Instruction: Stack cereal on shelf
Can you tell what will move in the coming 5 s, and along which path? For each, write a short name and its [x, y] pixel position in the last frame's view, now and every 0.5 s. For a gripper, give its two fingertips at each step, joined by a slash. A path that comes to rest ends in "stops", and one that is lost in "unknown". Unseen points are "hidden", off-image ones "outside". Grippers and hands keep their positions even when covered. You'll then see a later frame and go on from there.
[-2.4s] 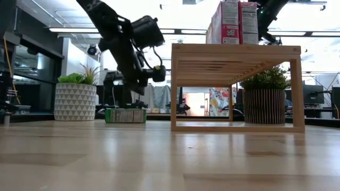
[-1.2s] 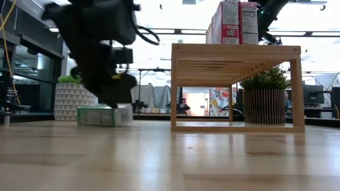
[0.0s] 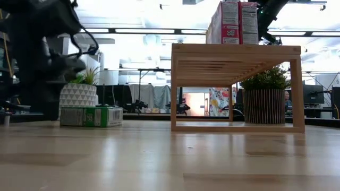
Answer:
green cereal box: [91, 117] [103, 116] [103, 116] [103, 116] [81, 116] stops
robot's left gripper: [54, 120]/[54, 120] [91, 104]/[91, 104] [121, 82]/[121, 82] [136, 110]/[136, 110] [100, 115]/[100, 115] [89, 86]/[89, 86] [91, 81]/[91, 81] [84, 84]/[84, 84] [79, 104]/[79, 104] [85, 121]/[85, 121] [89, 78]/[89, 78]

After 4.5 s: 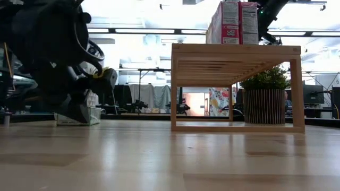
green cereal box: [78, 116] [78, 116] [78, 116] [78, 116] [78, 116] [78, 116] [78, 116] [84, 116] [95, 117] [102, 117] [101, 116]
robot's left gripper: [85, 121]/[85, 121] [89, 78]/[89, 78] [84, 100]/[84, 100] [77, 122]/[77, 122] [93, 75]/[93, 75] [82, 94]/[82, 94] [79, 104]/[79, 104] [84, 111]/[84, 111] [95, 116]/[95, 116] [101, 111]/[101, 111] [87, 80]/[87, 80]
robot's right gripper: [240, 57]/[240, 57] [242, 58]/[242, 58] [242, 58]/[242, 58] [242, 58]/[242, 58] [243, 58]/[243, 58] [243, 59]/[243, 59] [243, 59]/[243, 59] [243, 59]/[243, 59] [244, 59]/[244, 59] [244, 59]/[244, 59] [242, 65]/[242, 65]

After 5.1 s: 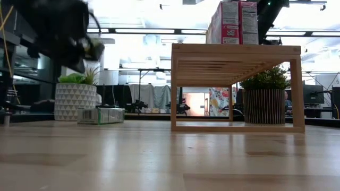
green cereal box: [101, 116] [101, 116] [101, 116] [101, 116] [108, 115] [123, 82] [150, 29] [178, 15] [197, 45] [197, 41] [197, 41]
robot's left gripper: [84, 73]/[84, 73] [105, 77]/[105, 76] [97, 92]/[104, 88] [89, 111]/[101, 109] [100, 110]/[101, 109] [115, 83]/[115, 83] [143, 12]/[143, 12] [170, 16]/[170, 16] [189, 42]/[189, 42] [189, 38]/[189, 38] [189, 38]/[189, 38]
robot's right gripper: [241, 66]/[241, 66] [239, 69]/[239, 69] [240, 69]/[240, 69] [240, 69]/[240, 69] [240, 69]/[240, 69] [240, 69]/[240, 69] [240, 69]/[240, 69] [231, 50]/[231, 50] [217, 24]/[218, 27] [209, 22]/[214, 34] [199, 33]/[205, 43]

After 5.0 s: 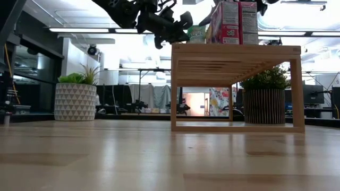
green cereal box: [197, 41] [199, 38] [200, 38] [208, 39] [223, 38] [224, 39] [222, 40] stops
robot's left gripper: [189, 38]/[189, 38] [191, 34]/[191, 34] [192, 33]/[192, 33] [180, 39]/[184, 36] [164, 34]/[169, 30] [155, 39]/[160, 34] stops
robot's right gripper: [199, 33]/[205, 43] [199, 36]/[205, 45] [200, 37]/[204, 43] [207, 39]/[210, 43] [231, 54]/[234, 56] [217, 48]/[223, 51] [221, 60]/[227, 61] [228, 60]/[235, 60] stops

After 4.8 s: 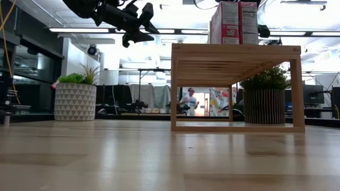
robot's right gripper: [228, 59]/[235, 60] [228, 60]/[235, 60] [226, 60]/[235, 61] [224, 60]/[237, 62] [225, 55]/[237, 57] [218, 44]/[230, 48] [232, 35]/[243, 38] [250, 56]/[250, 56] [238, 60]/[238, 60] stops

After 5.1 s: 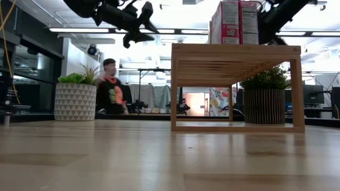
robot's left gripper: [156, 38]/[160, 32] [188, 31]/[188, 31] [205, 34]/[205, 34] [209, 42]/[209, 42] [211, 39]/[211, 39] [208, 41]/[208, 41] [210, 40]/[210, 40] [180, 36]/[180, 36] [153, 23]/[153, 23] [154, 21]/[154, 21] [150, 27]/[150, 27]
robot's right gripper: [244, 58]/[244, 58] [244, 30]/[244, 30] [242, 29]/[242, 29] [242, 30]/[242, 30] [241, 28]/[241, 28] [241, 28]/[241, 28] [241, 29]/[241, 29] [243, 29]/[243, 29] [301, 41]/[312, 54] [311, 23]/outside outside

